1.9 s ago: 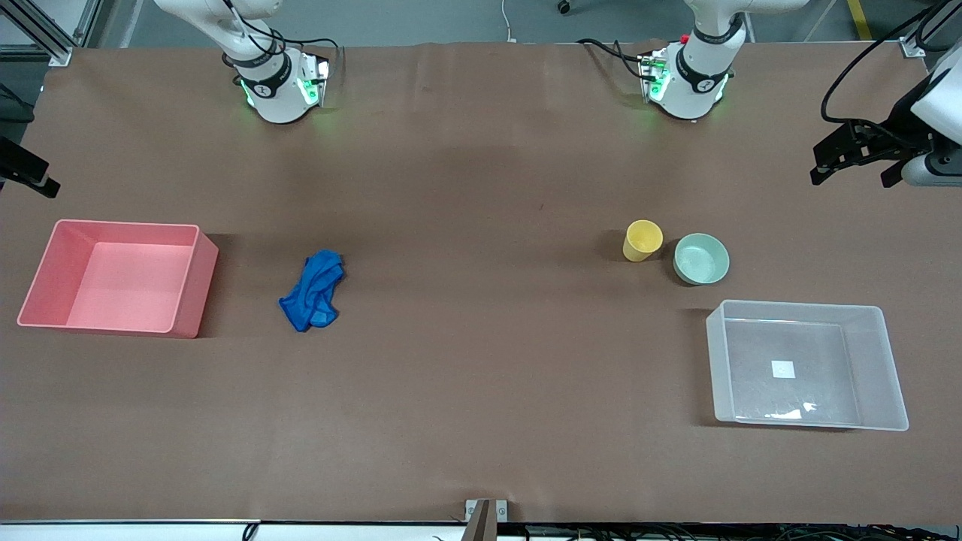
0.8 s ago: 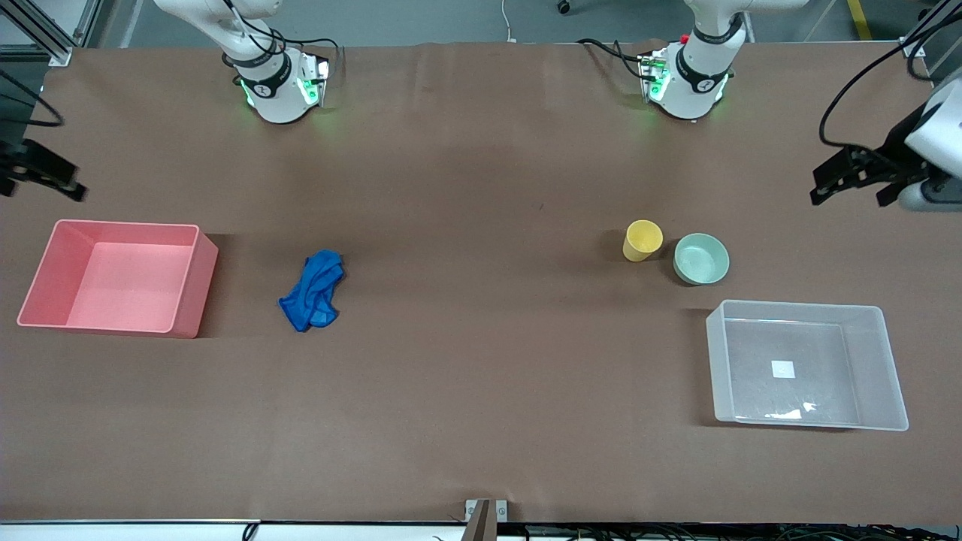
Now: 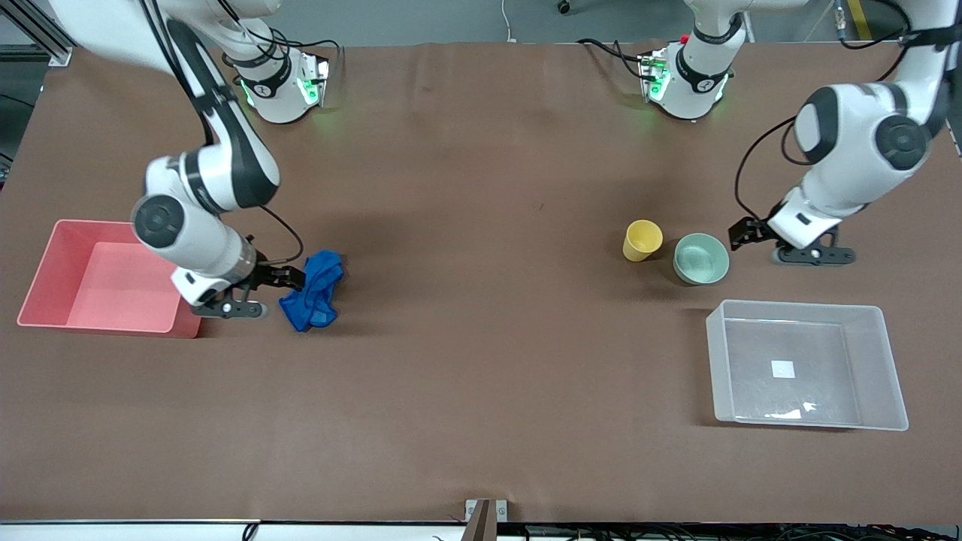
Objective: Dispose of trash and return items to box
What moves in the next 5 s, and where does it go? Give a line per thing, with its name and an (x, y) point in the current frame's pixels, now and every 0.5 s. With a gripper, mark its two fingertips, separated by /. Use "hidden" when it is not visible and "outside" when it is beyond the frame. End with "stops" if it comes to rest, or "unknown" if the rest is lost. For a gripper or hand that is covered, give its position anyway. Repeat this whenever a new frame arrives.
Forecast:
blue cloth: (313, 292) (313, 292) (295, 292) (245, 293) (195, 294) (153, 286) (146, 281) (158, 281) stops
pale green bowl: (700, 258) (700, 258) (710, 260) (736, 263) (762, 267) (774, 320) (772, 353) (765, 354) stops
robot's left gripper: (734, 247)/(776, 248) (709, 250)/(745, 251) (709, 258)/(726, 259) (725, 260)/(727, 260) (784, 266)/(786, 266) (801, 339)/(803, 339) (790, 357)/(792, 357) (776, 361)/(796, 362) (807, 319)/(859, 326) (702, 241)/(747, 248) (650, 235)/(686, 244)
robot's right gripper: (256, 286)/(298, 286) (283, 296)/(321, 298) (297, 292)/(322, 293) (295, 295)/(301, 295) (191, 297)/(199, 298) (89, 292)/(96, 291) (143, 284)/(150, 283) (113, 284)/(150, 281) (25, 248)/(82, 257) outside/(23, 173) outside/(31, 178)

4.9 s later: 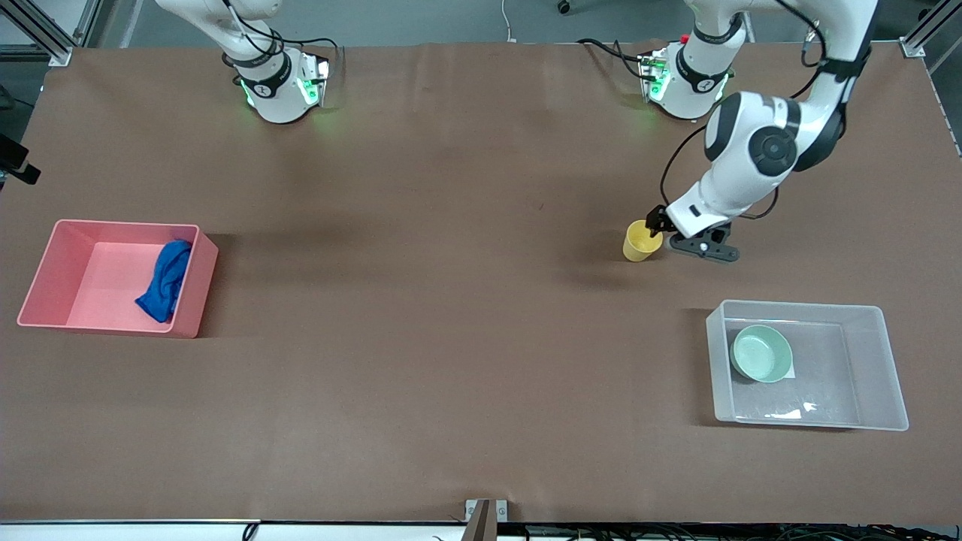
yellow cup: (642, 240) (642, 240) (645, 243) (721, 291) (769, 331) (774, 347) stops
robot's left gripper: (653, 234)/(691, 243) (644, 240)/(666, 246) (658, 249)/(659, 249) (735, 284)/(736, 284) (796, 346)/(798, 346) (789, 349)/(791, 350) (779, 352)/(806, 355) (811, 332)/(861, 337) (806, 259)/(862, 267) (854, 194)/(925, 199) (838, 181)/(906, 184)

